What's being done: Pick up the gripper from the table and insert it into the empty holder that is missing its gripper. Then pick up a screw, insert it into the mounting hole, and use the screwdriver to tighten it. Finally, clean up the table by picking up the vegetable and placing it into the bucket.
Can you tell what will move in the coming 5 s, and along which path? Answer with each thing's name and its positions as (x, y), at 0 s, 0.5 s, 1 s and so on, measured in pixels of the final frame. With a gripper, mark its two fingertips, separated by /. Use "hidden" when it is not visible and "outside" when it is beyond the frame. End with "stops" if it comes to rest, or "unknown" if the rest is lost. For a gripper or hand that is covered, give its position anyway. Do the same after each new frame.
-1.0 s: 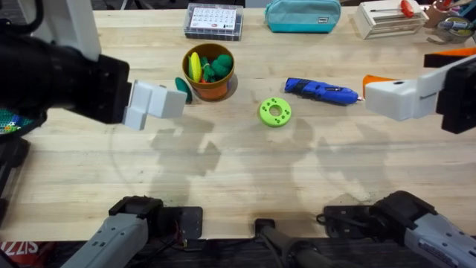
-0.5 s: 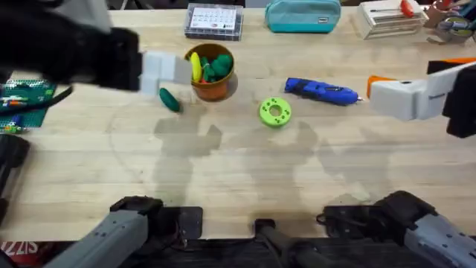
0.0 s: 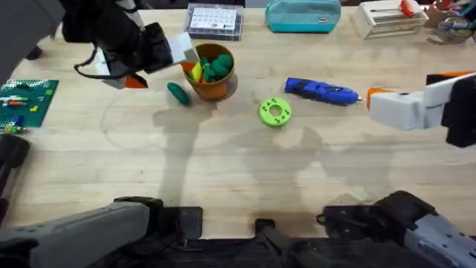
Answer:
dark green toy cucumber: (178, 94) (178, 94) (179, 94) (179, 94) (178, 97) (171, 89) (173, 71) (200, 58) (211, 54) stops
left gripper: (147, 87)/(190, 71) (153, 99)/(183, 72) (160, 103)/(187, 79) (166, 108)/(190, 85) (172, 107)/(187, 94) (166, 98)/(181, 87) (167, 80)/(185, 69) (191, 65)/(211, 55) (190, 51)/(222, 46) (172, 39)/(222, 39) (142, 36)/(206, 43)
right gripper: (369, 92)/(427, 79) (369, 92)/(427, 80) (369, 91)/(427, 79) (369, 90)/(427, 77) (369, 86)/(427, 74) (365, 83)/(423, 71) (357, 82)/(415, 71) (356, 80)/(414, 69) stops

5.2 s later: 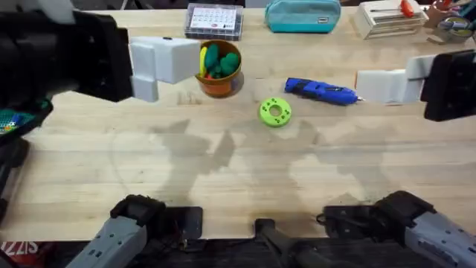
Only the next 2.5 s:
left gripper: (126, 37)/(196, 48) (125, 38)/(194, 48) (125, 39)/(194, 49) (127, 43)/(192, 53) (128, 55)/(188, 62) (130, 65)/(185, 69)
right gripper: (357, 76)/(415, 65) (356, 76)/(415, 65) (356, 76)/(414, 67) (355, 76)/(407, 72) (354, 79)/(400, 78) (352, 83)/(396, 83)

